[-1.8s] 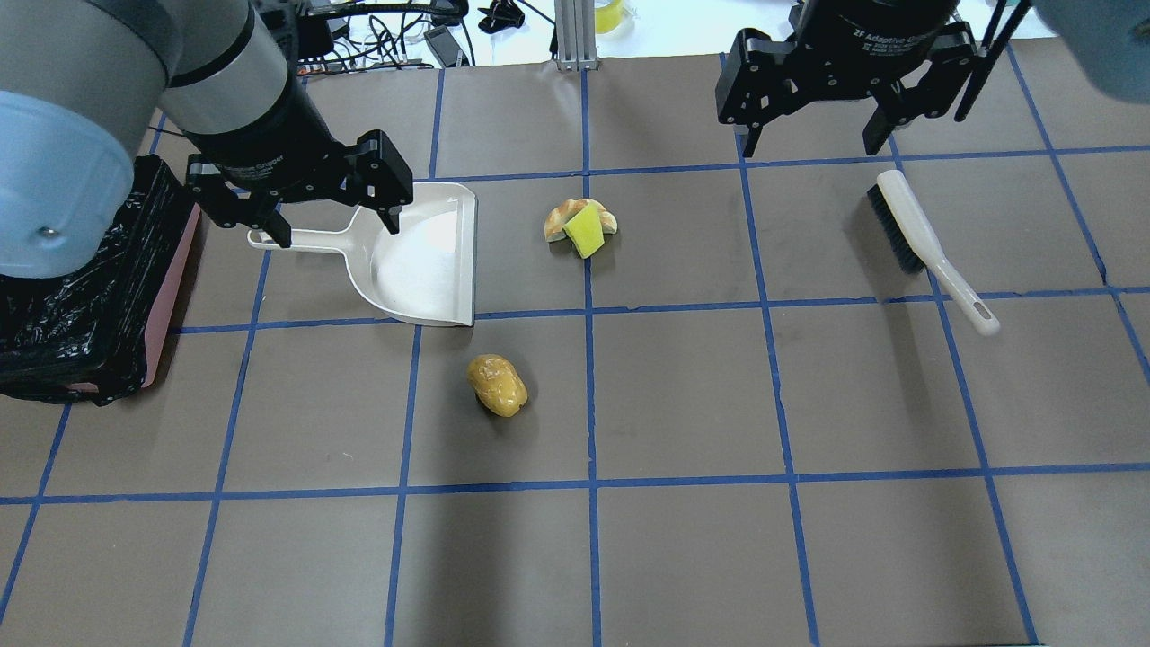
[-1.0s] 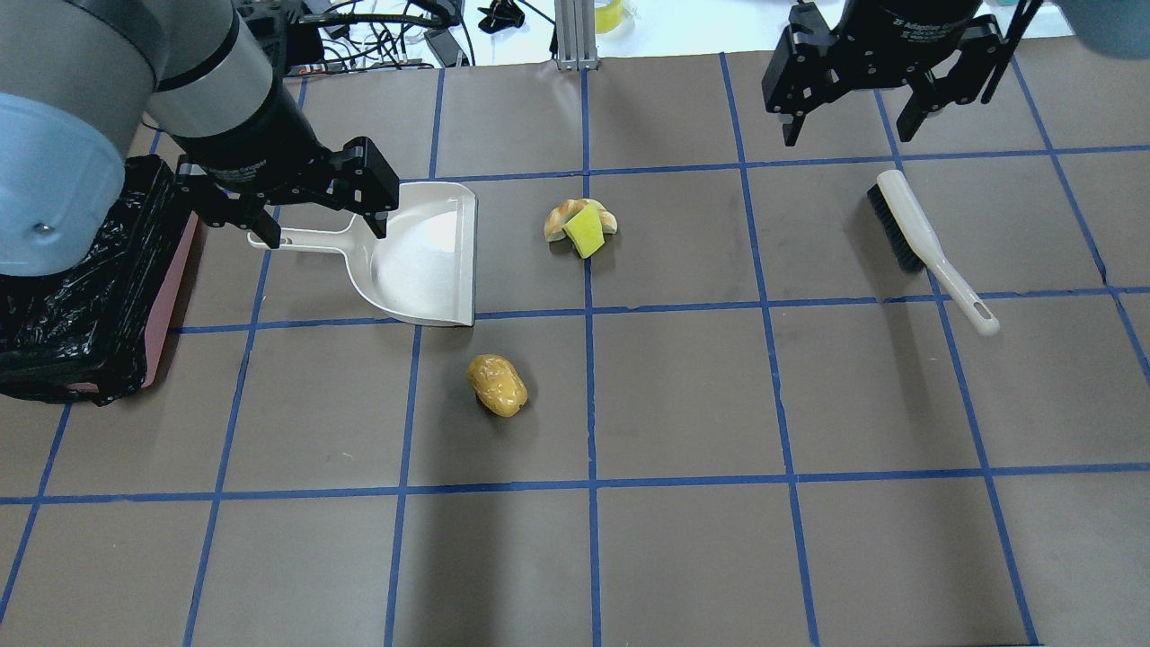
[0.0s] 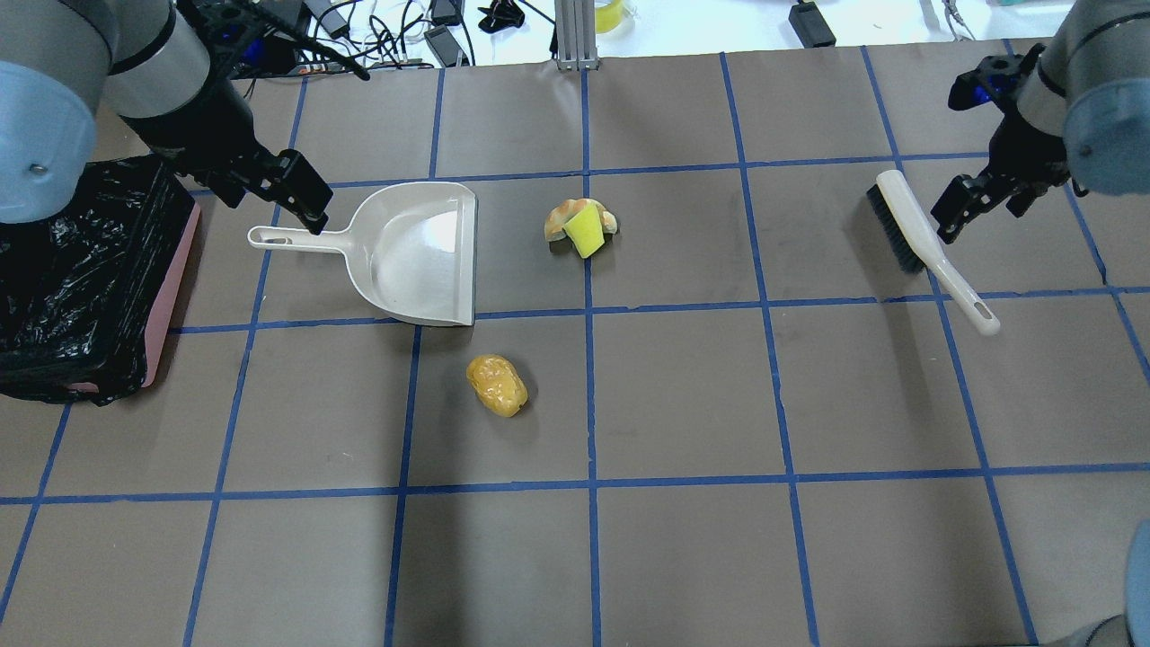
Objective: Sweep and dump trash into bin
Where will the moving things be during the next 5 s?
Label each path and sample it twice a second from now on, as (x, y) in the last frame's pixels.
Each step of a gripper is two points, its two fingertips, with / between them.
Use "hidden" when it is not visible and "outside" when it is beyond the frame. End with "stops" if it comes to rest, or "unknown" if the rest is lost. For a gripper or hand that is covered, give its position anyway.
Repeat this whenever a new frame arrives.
white brush with black bristles: (922, 243) (922, 243) (920, 243) (917, 244) (881, 240) (826, 234) (764, 230) (679, 239) (616, 243) (595, 241) (547, 239)
yellow sponge piece: (584, 232) (584, 232) (584, 232) (584, 232) (584, 232) (584, 232) (584, 232) (583, 232) (581, 232) (566, 232) (511, 231)
small croissant: (579, 217) (579, 217) (579, 217) (579, 217) (579, 217) (579, 217) (579, 217) (579, 217) (577, 217) (562, 217) (503, 219)
robot's left gripper: (244, 204)/(320, 227) (231, 188)/(282, 231) (254, 172)/(271, 230) (268, 178)/(264, 235) (274, 192)/(265, 246) (273, 205)/(268, 256) (281, 228)/(280, 276) (287, 242)/(286, 267) (289, 244)/(289, 263) (291, 245)/(290, 264) (302, 248)/(302, 267)
robot's right gripper: (944, 237)/(1010, 213) (934, 300)/(992, 275) (938, 318)/(988, 296) (953, 314)/(974, 306) (957, 303)/(976, 297) (900, 285)/(921, 280) (773, 296)/(794, 293) (671, 305)/(690, 303) (614, 304)/(634, 303) (595, 304)/(614, 303) (549, 303)/(568, 302)

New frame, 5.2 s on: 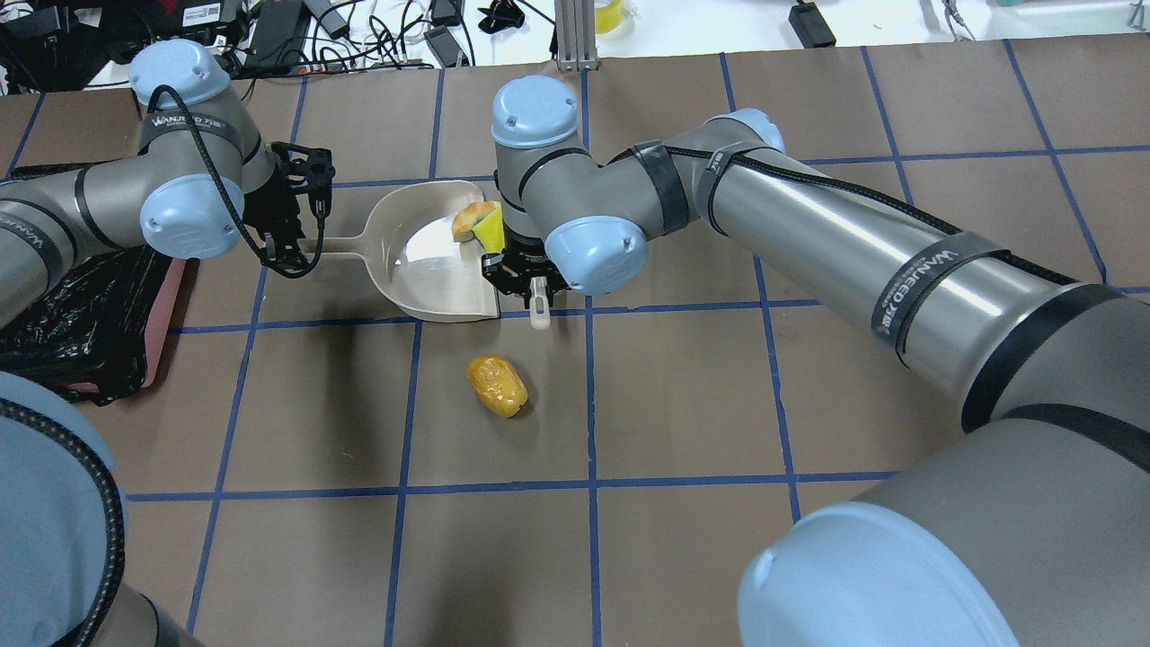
white dustpan: (417, 250) (411, 253) (405, 257) (397, 276) (385, 310) (382, 339) (386, 354) stops
white brush with black bristles: (530, 239) (504, 235) (478, 230) (508, 230) (594, 235) (626, 239) stops
yellow sponge piece: (492, 230) (459, 235) (426, 240) (404, 259) (392, 292) (389, 321) (394, 336) stops
small croissant: (482, 219) (464, 221) (446, 222) (436, 239) (433, 271) (433, 299) (437, 311) stops
robot's left gripper: (303, 249)/(303, 268) (303, 248)/(303, 267) (297, 248)/(296, 267) (281, 257)/(279, 276) (265, 287)/(261, 308) (261, 323)/(257, 344) (267, 339)/(263, 361) stops
robot's right gripper: (528, 303)/(547, 302) (439, 306)/(459, 307) (428, 300)/(449, 302) (491, 278)/(512, 280) (580, 298)/(602, 300) (619, 308)/(641, 310) stops

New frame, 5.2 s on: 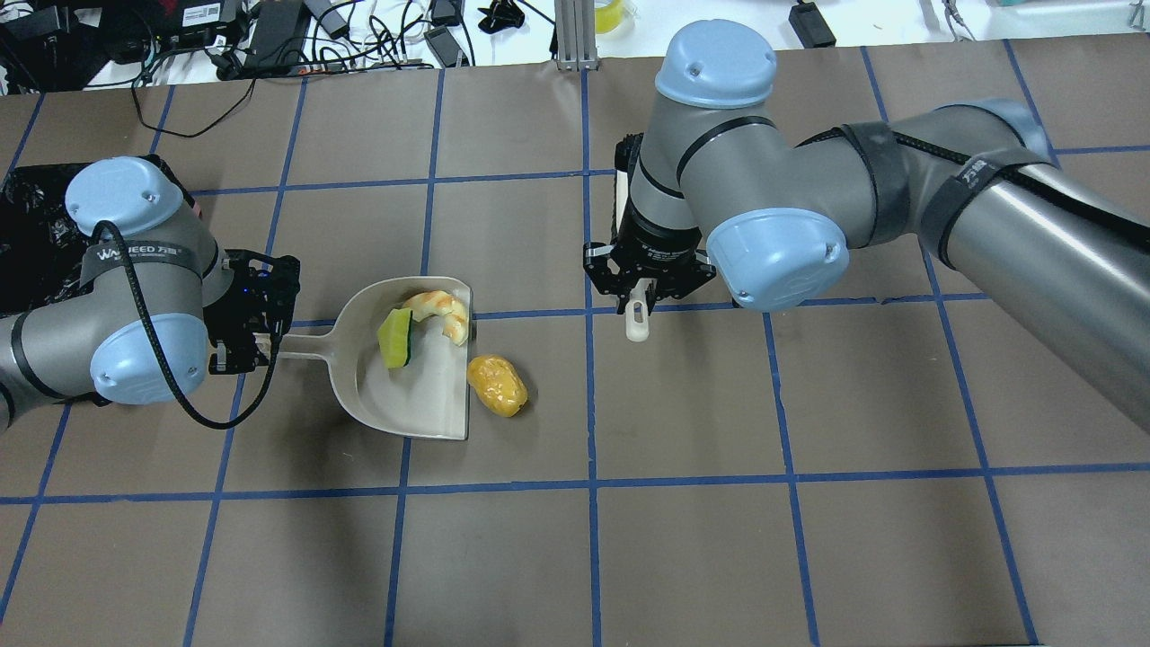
white brush with black bristles: (629, 239) (629, 239) (630, 236) (631, 235) (631, 235) (631, 235) (640, 229) (696, 231) (706, 287) (622, 365) (531, 445)
robot's right gripper: (620, 308)/(642, 310) (620, 307)/(642, 309) (621, 305)/(643, 307) (621, 306)/(643, 307) (621, 305)/(643, 307) (621, 305)/(643, 307) (628, 300)/(650, 302) (706, 279)/(728, 280) (697, 351)/(720, 352) (571, 504)/(592, 511) (489, 520)/(509, 529)

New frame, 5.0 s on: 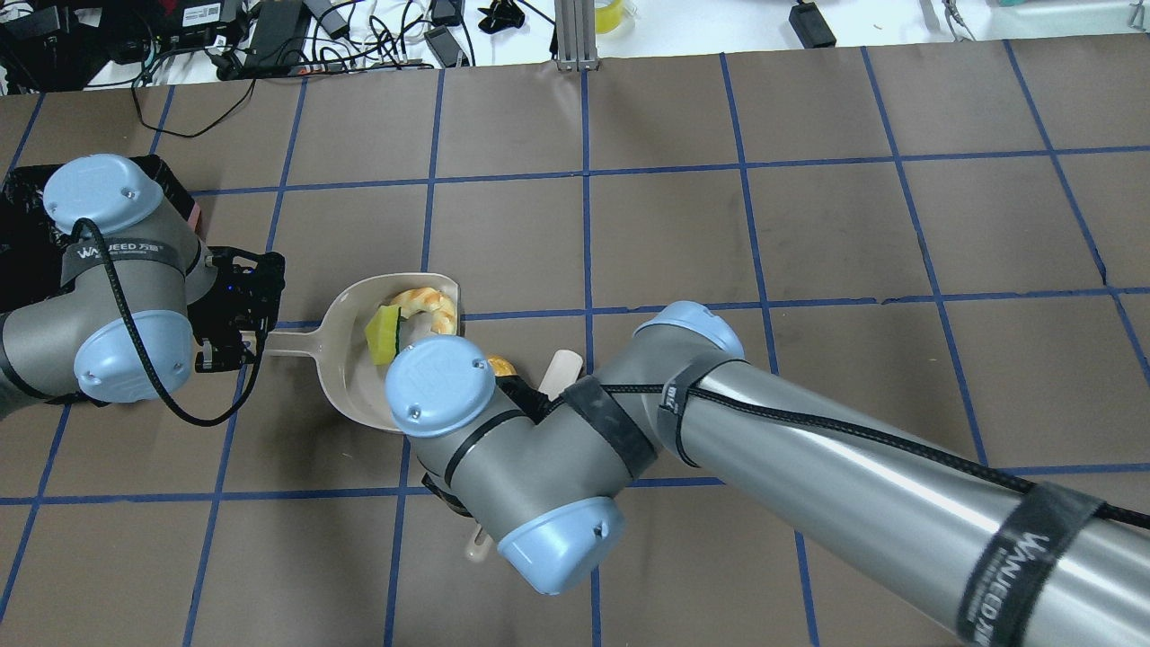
white dustpan: (376, 352) (376, 352) (376, 352) (376, 352) (374, 352) (357, 344) (315, 315) (195, 272) (51, 293) (6, 276) (4, 232)
white brush with black bristles: (528, 448) (484, 419) (440, 391) (415, 361) (466, 323) (601, 236) (774, 170) (887, 180) (922, 197) (921, 207) (919, 212)
yellow sponge piece: (385, 336) hidden hidden hidden (362, 355) (348, 347) (305, 325) (182, 290) (43, 306) hidden hidden
small croissant: (428, 311) hidden hidden hidden hidden (380, 301) (335, 275) (217, 231) (71, 245) (9, 243) hidden
yellow-brown potato: (498, 385) hidden hidden hidden (394, 366) (380, 356) (337, 328) (214, 287) (59, 311) (2, 311) hidden
robot's left gripper: (255, 339)/(252, 361) (255, 339)/(252, 361) (255, 339)/(252, 361) (255, 339)/(252, 361) (254, 339)/(251, 361) (242, 339)/(239, 361) (203, 335)/(203, 356) (60, 314)/(61, 336) outside outside outside
robot's right gripper: (488, 519)/(508, 527) (439, 471)/(459, 477) (399, 451)/(420, 453) (383, 436)/(404, 438) (451, 400)/(473, 400) (591, 314)/(614, 313) (778, 240)/(801, 239) (896, 244)/(917, 244) (938, 263)/(958, 261) (939, 272)/(959, 269) (936, 274)/(960, 270)

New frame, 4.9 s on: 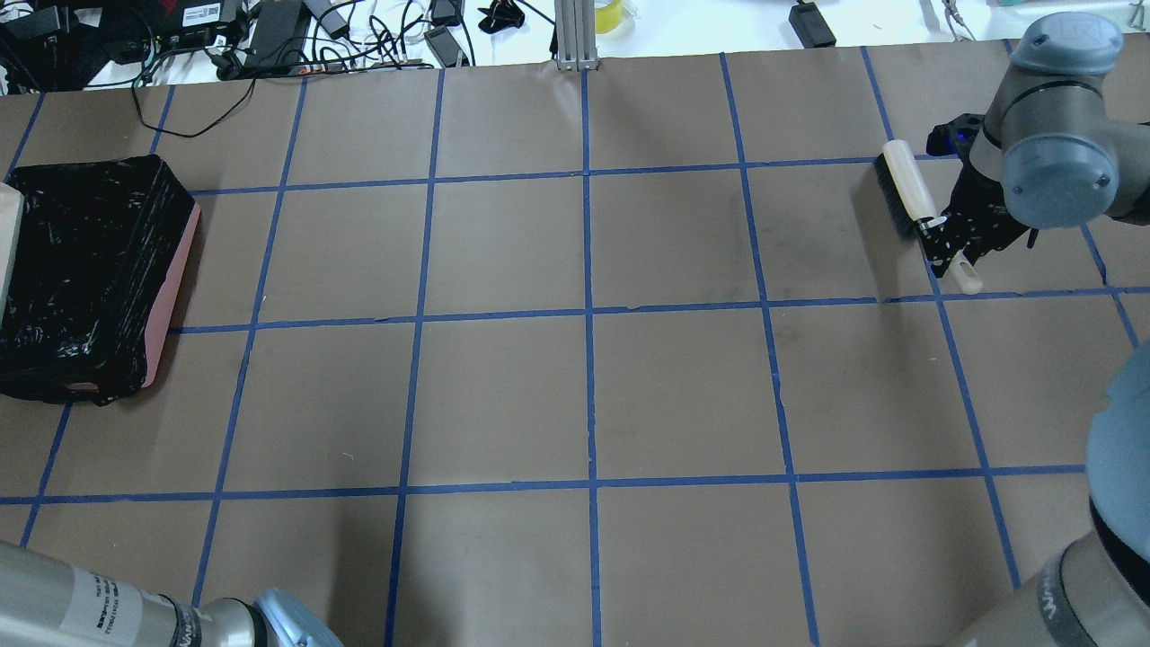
white dustpan: (4, 243) (4, 214) (4, 203) (13, 196) (32, 193) (52, 190) (122, 177) (257, 163) (348, 186) (391, 215) (398, 225)
small croissant: hidden hidden hidden (29, 230) hidden hidden hidden (135, 192) stops
robot's left gripper: outside outside outside outside outside outside outside (134, 128)/(127, 150) (248, 176)/(243, 195) (280, 201)/(277, 219) (293, 211)/(289, 229)
robot's right gripper: (938, 273)/(960, 270) (923, 269)/(975, 263) (936, 215)/(1011, 205) (928, 120)/(1020, 114) (834, 125)/(942, 124) (820, 163)/(928, 164) (816, 139)/(924, 139) stops

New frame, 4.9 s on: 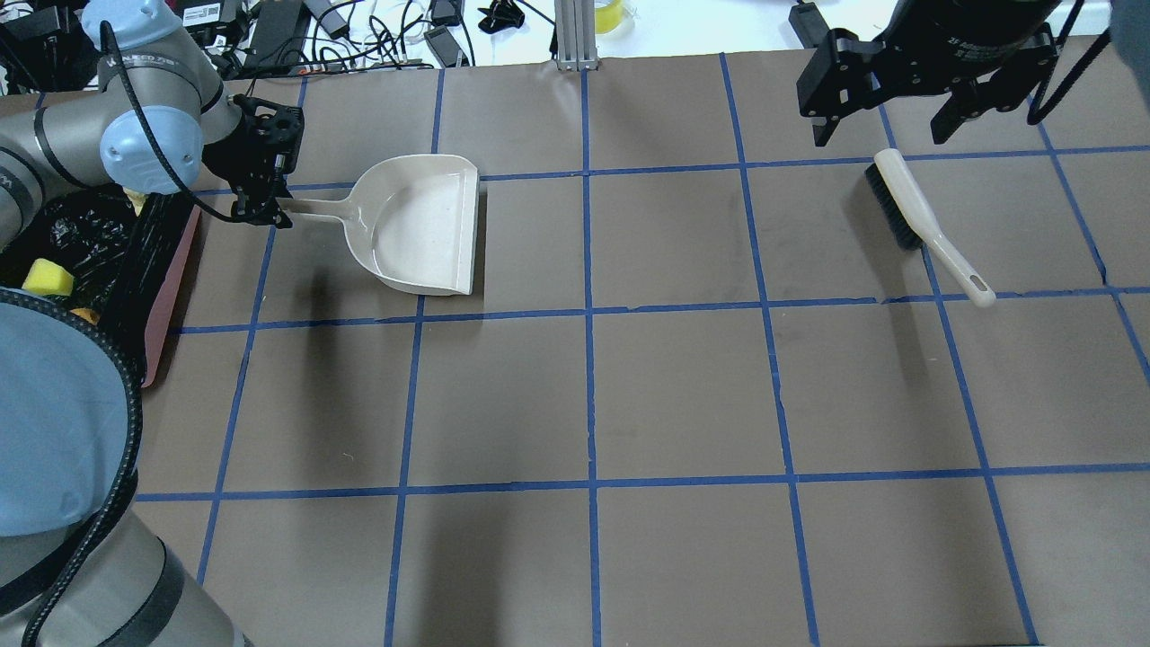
robot's left gripper: (291, 209)/(287, 227) (296, 207)/(289, 240) (284, 183)/(277, 227) (279, 168)/(275, 214) (275, 160)/(284, 207) (275, 155)/(313, 202) (265, 167)/(323, 206) (262, 168)/(324, 206) (257, 164)/(321, 204) (263, 170)/(336, 201) (286, 200)/(369, 229)

